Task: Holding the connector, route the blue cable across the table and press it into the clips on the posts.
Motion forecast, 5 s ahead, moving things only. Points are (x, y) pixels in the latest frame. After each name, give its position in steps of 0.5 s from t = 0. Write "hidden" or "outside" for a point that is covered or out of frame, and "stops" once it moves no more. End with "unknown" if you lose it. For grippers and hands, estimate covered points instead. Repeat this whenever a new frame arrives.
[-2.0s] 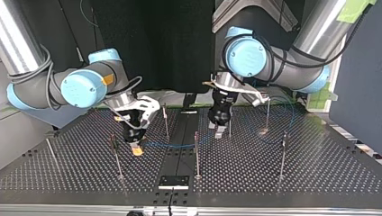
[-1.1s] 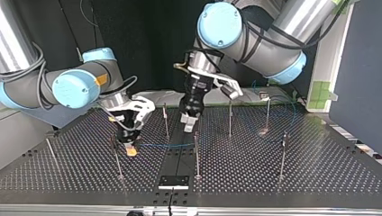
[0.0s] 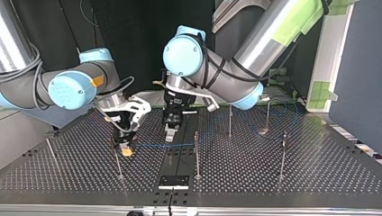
blue cable with connector: (229, 124) (229, 124) (229, 124) (229, 124) (228, 122) (228, 121) (227, 119) (226, 117) (225, 116) stops
robot's left gripper: (169, 135) (170, 147) (173, 156) (173, 153) (173, 145) (175, 133) (175, 123) (178, 115) (178, 101) (176, 107) (178, 110)
robot's right gripper: (131, 146) (131, 146) (131, 146) (131, 146) (132, 144) (136, 137) (140, 126) (143, 117) (147, 107) (146, 92) (142, 100)

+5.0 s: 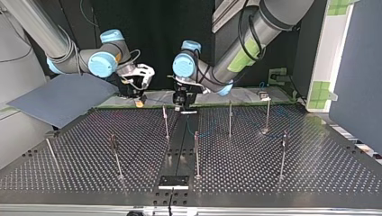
blue cable with connector: (223, 115) (221, 116) (220, 117) (218, 118) (218, 118) (218, 118) (218, 118) (217, 118) stops
robot's left gripper: (178, 110) (177, 117) (181, 125) (182, 126) (180, 118) (174, 106) (159, 99) (151, 98) (146, 105) (148, 109) (144, 117)
robot's right gripper: (142, 100) (135, 105) (127, 108) (123, 110) (122, 111) (123, 113) (126, 113) (123, 114) (117, 115) stops

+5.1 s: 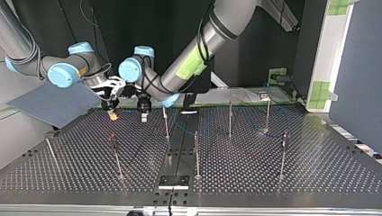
blue cable with connector: (214, 118) (214, 119) (212, 119) (210, 120) (208, 120) stops
robot's left gripper: (144, 118) (142, 120) (147, 117) (148, 117) (144, 121) (138, 119) (133, 133) stops
robot's right gripper: (117, 113) (116, 113) (116, 114) (108, 124) (93, 133) (84, 136) (83, 136) (85, 136) (86, 136) stops

